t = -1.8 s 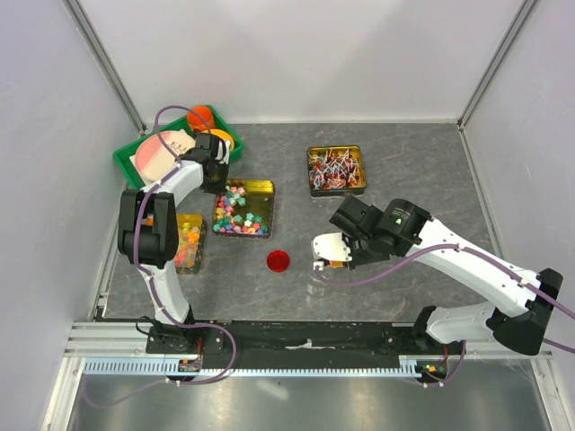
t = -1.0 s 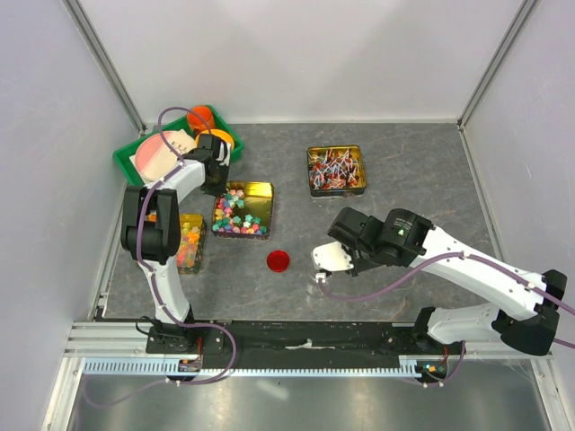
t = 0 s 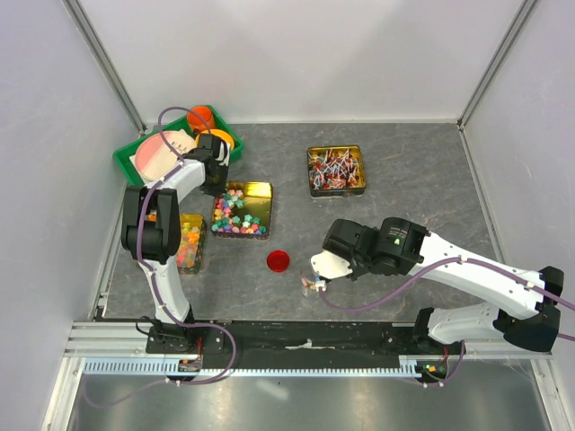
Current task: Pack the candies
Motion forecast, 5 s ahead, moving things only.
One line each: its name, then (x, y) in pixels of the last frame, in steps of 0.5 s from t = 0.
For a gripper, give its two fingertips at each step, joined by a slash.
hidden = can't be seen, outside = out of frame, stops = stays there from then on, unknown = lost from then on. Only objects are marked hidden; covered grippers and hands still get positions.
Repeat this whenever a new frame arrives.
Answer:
clear jar: (314, 279) (314, 279) (314, 279) (314, 279) (314, 279) (314, 279) (314, 279) (314, 279) (314, 279) (312, 282) (309, 267)
yellow scoop: hidden hidden (354, 251) (356, 249) (368, 233) (384, 226) (399, 220) (402, 218) stops
robot's left gripper: (220, 196)/(220, 196) (219, 196)/(219, 196) (219, 193)/(220, 193) (218, 193)/(224, 194) (214, 176)/(226, 177) (253, 180)/(263, 187) (297, 221)/(302, 232) (310, 249)/(312, 261) (313, 260)/(314, 272) (314, 265)/(314, 265) (312, 252)/(312, 252)
robot's right gripper: (374, 249)/(370, 241) (374, 248)/(371, 240) (373, 242)/(370, 233) (375, 240)/(373, 231) (384, 231)/(382, 222) (401, 228)/(402, 219) (412, 228)/(414, 218) (416, 227)/(418, 218) stops

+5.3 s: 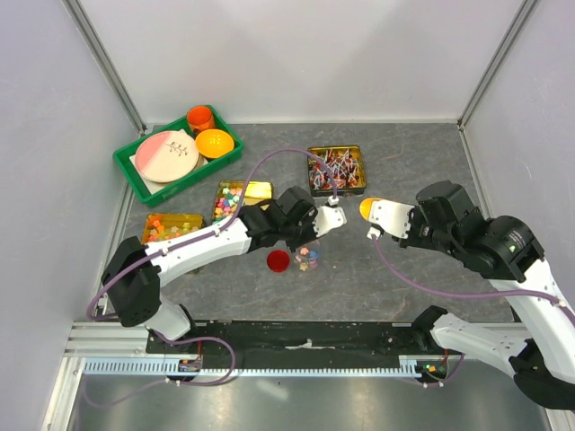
clear jar: (307, 251) (321, 223) stops
yellow scoop: (403, 218) (410, 220) (412, 224) (412, 224) (410, 224) (406, 221) (396, 215) (390, 213) (386, 213) (373, 207) hidden
robot's left gripper: (309, 237)/(309, 237) (321, 208)/(321, 208) (325, 210)/(325, 210) (324, 207)/(326, 211) (319, 197)/(324, 209) (262, 157)/(274, 167) (206, 174)/(220, 178) (211, 193)/(220, 196) (214, 196)/(221, 197) (224, 196)/(224, 196) (230, 198)/(230, 198)
robot's right gripper: (417, 227)/(420, 217) (423, 228)/(426, 218) (424, 231)/(427, 222) (424, 232)/(427, 222) (423, 231)/(426, 222) (421, 231)/(424, 221) (407, 221)/(409, 212) (407, 221)/(409, 212) (403, 221)/(405, 212) (383, 208)/(385, 199) (318, 195)/(317, 186)

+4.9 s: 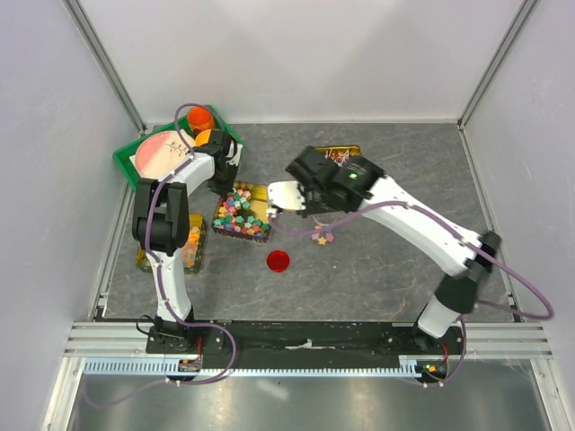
gold tin of star candies: (245, 212) (254, 222) (253, 217) (254, 215) (254, 214) (250, 216) stops
yellow scoop: hidden (275, 203) (278, 198) (271, 205) (266, 211) (264, 214) hidden hidden (259, 222) (262, 224) (266, 225)
robot's right gripper: (329, 200)/(329, 191) (303, 190)/(301, 182) (289, 194)/(286, 187) (283, 196)/(280, 189) (275, 210)/(272, 204) (272, 216)/(270, 209) (268, 223)/(266, 216) (266, 226)/(266, 219) (265, 229)/(266, 222) (267, 231)/(268, 224) (272, 233)/(273, 226)

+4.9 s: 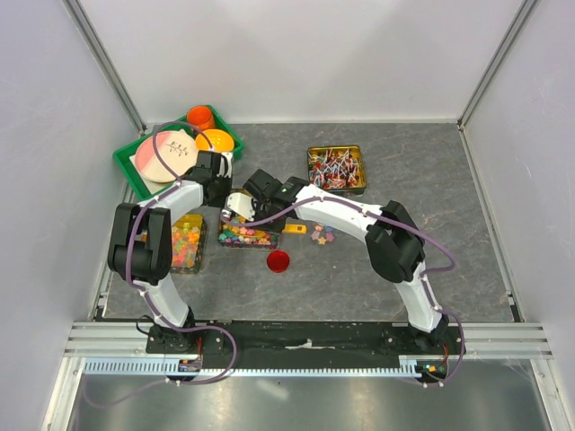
yellow scoop: (266, 225) (266, 225) (285, 216) (309, 205) (336, 199) (371, 219) (374, 220) (373, 217) (372, 215) stops
robot's right gripper: (271, 233)/(272, 226) (272, 231)/(273, 224) (272, 227)/(273, 220) (304, 200)/(307, 193) (344, 210)/(347, 202) (376, 228)/(378, 221) (378, 225)/(380, 217) (376, 223)/(378, 215) stops

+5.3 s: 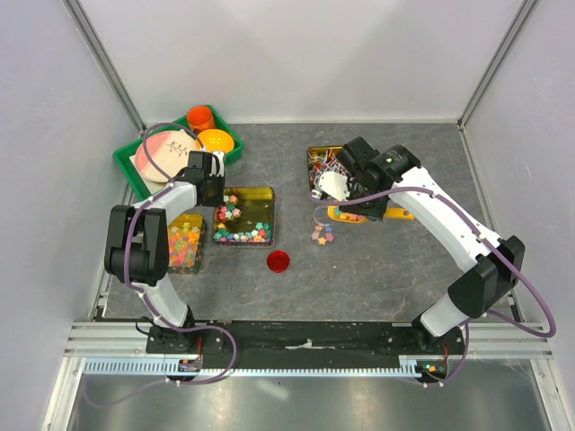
yellow scoop: (368, 213) (366, 212) (365, 211) (364, 210) (364, 212) (364, 212) (363, 212) (357, 218) (339, 223) (331, 231) (317, 212)
robot's right gripper: (372, 218)/(374, 211) (371, 216)/(372, 208) (369, 216)/(370, 208) (370, 215)/(371, 207) (371, 217)/(372, 209) (372, 217)/(373, 208) (372, 216)/(373, 208) (362, 228)/(363, 220) (341, 230)/(343, 221) (334, 242)/(335, 234) (324, 213)/(327, 205)

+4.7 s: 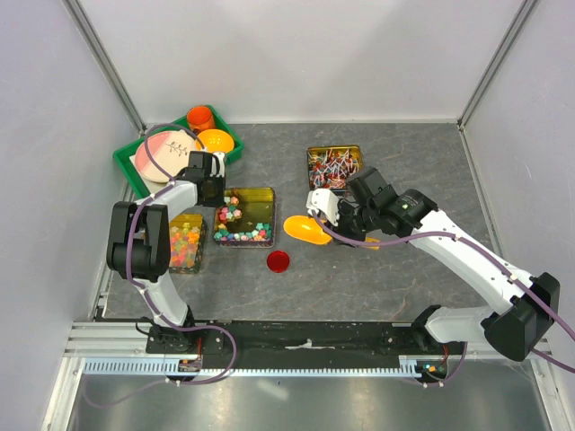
yellow scoop: (330, 235) (309, 198) hidden (275, 202) (269, 202) (259, 205) (254, 213) (255, 223) (254, 230) hidden hidden
robot's right gripper: (334, 241)/(335, 233) (314, 200)/(317, 192) (290, 205)/(291, 197) (284, 201)/(283, 193) (283, 198)/(280, 191) (272, 206)/(269, 199) (266, 212)/(263, 205) (264, 227)/(261, 221) (259, 232)/(256, 226) (254, 238)/(253, 231) (253, 241)/(253, 234)

